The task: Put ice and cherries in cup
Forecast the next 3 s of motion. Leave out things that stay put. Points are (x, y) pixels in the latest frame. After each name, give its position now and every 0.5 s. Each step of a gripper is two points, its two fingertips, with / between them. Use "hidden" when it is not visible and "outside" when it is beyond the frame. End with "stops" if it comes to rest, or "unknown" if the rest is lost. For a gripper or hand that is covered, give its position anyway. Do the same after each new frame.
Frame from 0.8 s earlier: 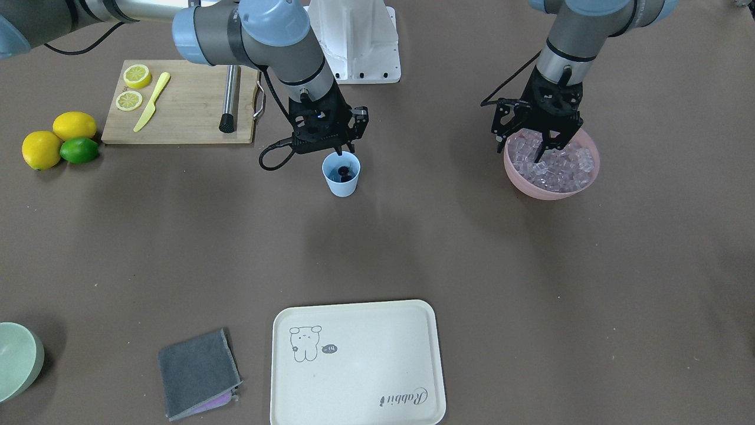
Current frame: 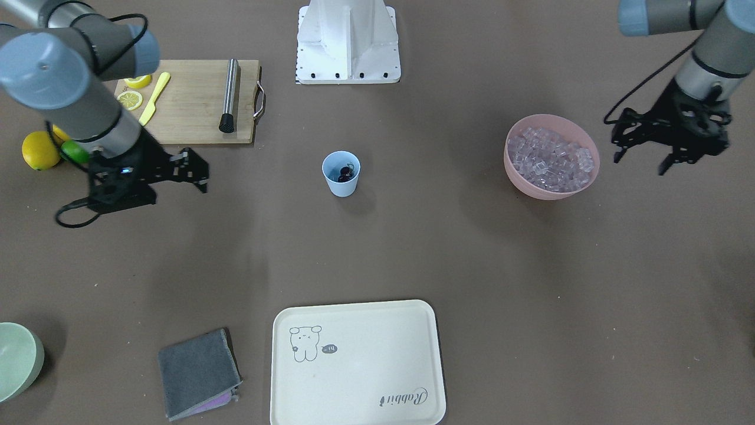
robot's left gripper: (653, 171)/(614, 160) (752, 162)/(704, 150) outside/(728, 139) outside/(739, 134) outside/(753, 132) stops
robot's right gripper: (206, 190)/(160, 200) (4, 184)/outside outside outside outside outside outside

